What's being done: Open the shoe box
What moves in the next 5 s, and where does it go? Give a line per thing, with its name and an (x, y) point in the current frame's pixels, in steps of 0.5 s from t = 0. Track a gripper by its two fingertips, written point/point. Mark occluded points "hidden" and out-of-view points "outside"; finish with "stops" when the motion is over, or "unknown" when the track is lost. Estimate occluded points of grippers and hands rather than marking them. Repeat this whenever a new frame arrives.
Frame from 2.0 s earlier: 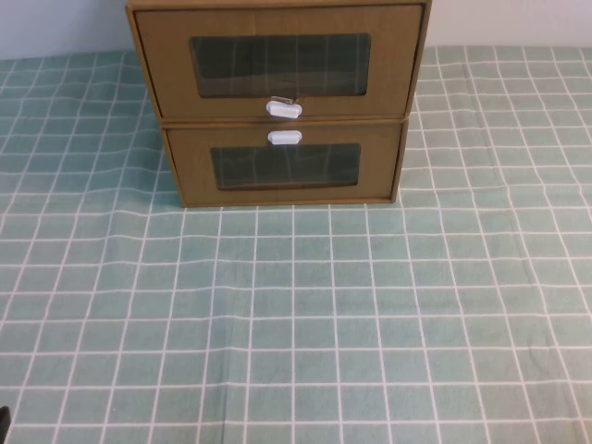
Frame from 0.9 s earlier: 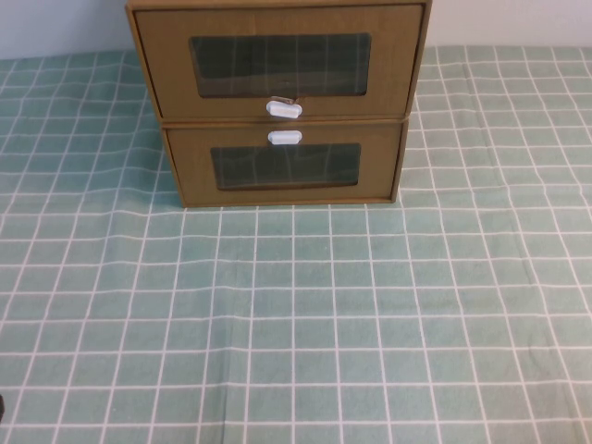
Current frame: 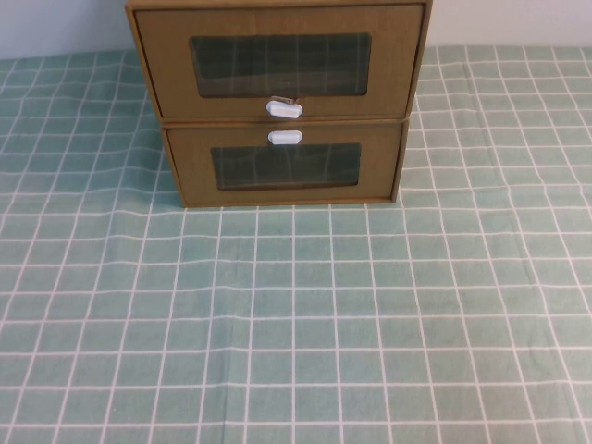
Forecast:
brown cardboard shoe box drawer: (281, 63) (281, 63) (281, 63) (281, 63) (281, 64) (281, 65) (281, 68) (283, 74) (283, 75) stops
right gripper: outside outside outside outside outside (316, 173)/(313, 215) (302, 145)/(292, 187) (288, 128)/(282, 162) (287, 119)/(283, 145) (289, 112)/(286, 130) (285, 118)/(283, 134)

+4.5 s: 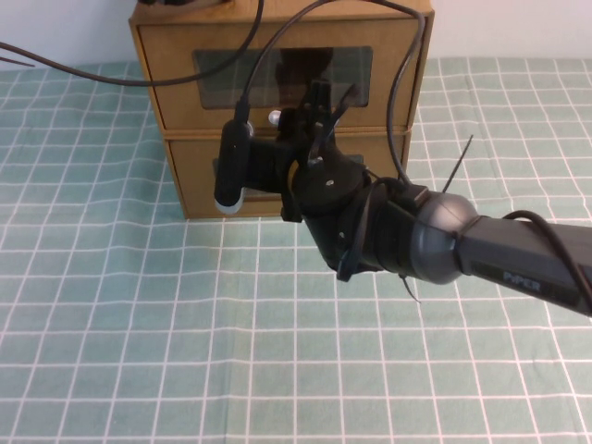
brown cardboard shoe box drawer: (283, 75) (281, 78) (279, 81) (277, 85) (275, 93) (283, 118) (276, 126) stops
right gripper: (289, 112)/(286, 130) (285, 118)/(283, 134) (281, 124)/(280, 138) (278, 133)/(277, 146) (279, 159)/(278, 172) (297, 209)/(295, 222) (285, 229)/(283, 242) (290, 220)/(286, 250) (320, 166)/(311, 238) (339, 134)/(326, 231) outside

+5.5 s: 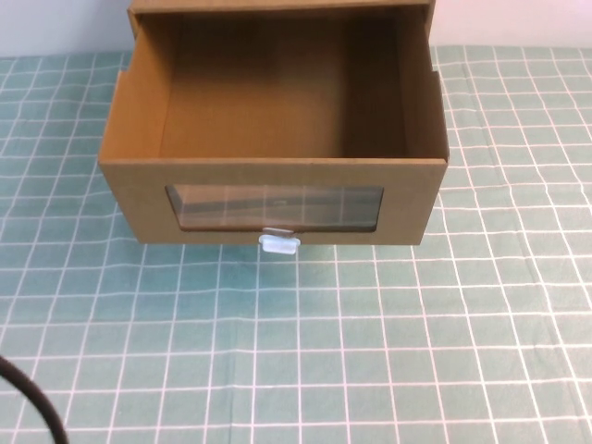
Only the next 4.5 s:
left gripper: outside (9, 253)/(24, 260) (24, 297)/(38, 303) (13, 339)/(24, 343) (2, 380)/(10, 382) outside outside outside outside outside

